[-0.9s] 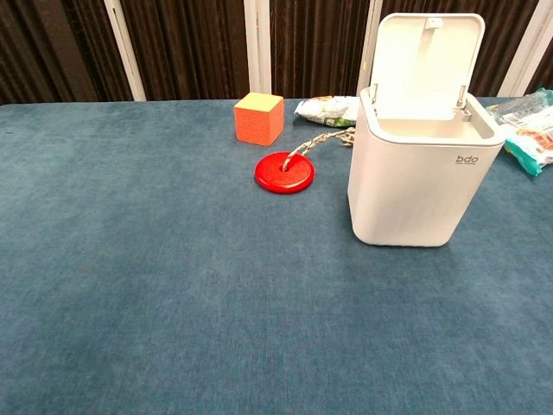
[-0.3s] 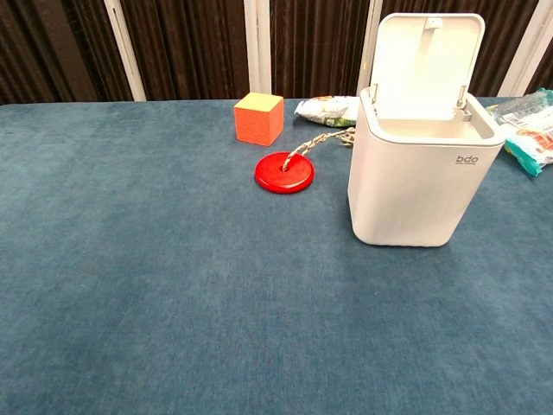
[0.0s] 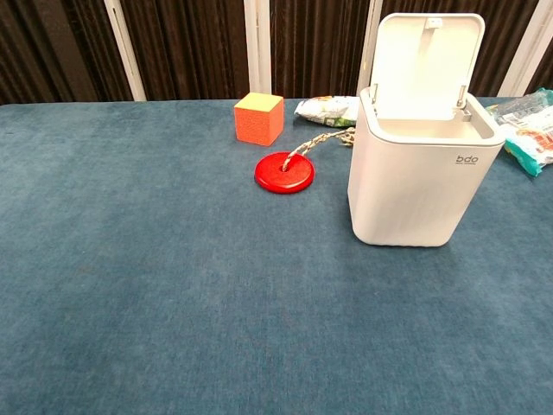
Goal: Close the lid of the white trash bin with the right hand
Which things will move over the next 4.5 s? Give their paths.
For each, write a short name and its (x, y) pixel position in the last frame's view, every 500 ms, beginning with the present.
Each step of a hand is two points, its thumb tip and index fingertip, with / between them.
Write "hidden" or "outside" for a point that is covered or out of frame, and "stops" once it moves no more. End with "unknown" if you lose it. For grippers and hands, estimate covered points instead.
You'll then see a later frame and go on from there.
white trash bin lid: (425, 66) (425, 66) (425, 66) (425, 66) (428, 67) (434, 74) (431, 111) (430, 115) stops
right hand: outside outside outside (528, 9)/(505, 0) (511, 28)/(477, 19) (505, 51)/(452, 49) (515, 101)/(458, 112) (506, 118)/(450, 124) (518, 82)/(464, 63) outside

